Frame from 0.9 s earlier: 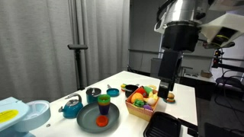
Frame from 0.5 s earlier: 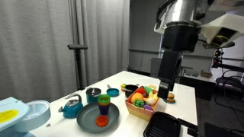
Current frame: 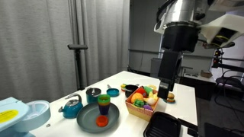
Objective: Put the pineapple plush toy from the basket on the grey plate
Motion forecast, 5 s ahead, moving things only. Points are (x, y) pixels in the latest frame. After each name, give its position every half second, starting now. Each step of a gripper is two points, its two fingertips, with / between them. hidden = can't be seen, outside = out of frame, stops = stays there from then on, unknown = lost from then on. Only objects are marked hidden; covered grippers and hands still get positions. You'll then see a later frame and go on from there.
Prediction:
gripper: (169, 91)/(162, 98) (169, 91)/(162, 98) (170, 90)/(165, 98) (167, 78)/(159, 81) (165, 73)/(155, 73) (163, 72)/(152, 72) (151, 66)/(139, 66) (145, 78)/(132, 79) (148, 93)/(135, 96) (144, 95)/(132, 97) (143, 97)/(131, 99)

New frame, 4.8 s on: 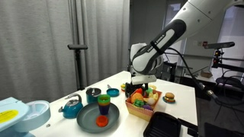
pineapple plush toy: (138, 100) (135, 98) (132, 97) (122, 92) (111, 86) (105, 86) (100, 89) (102, 93) (105, 96) (108, 100) (109, 114)
gripper: (142, 95)/(130, 97) (143, 99)/(134, 101) (136, 96)/(133, 96) (128, 82)/(126, 83) (116, 80)/(114, 81) (106, 83)/(104, 83) (103, 86)/(100, 86) (104, 88)/(102, 89) (107, 85)/(105, 86) (112, 81)/(103, 84) (113, 80)/(102, 84)

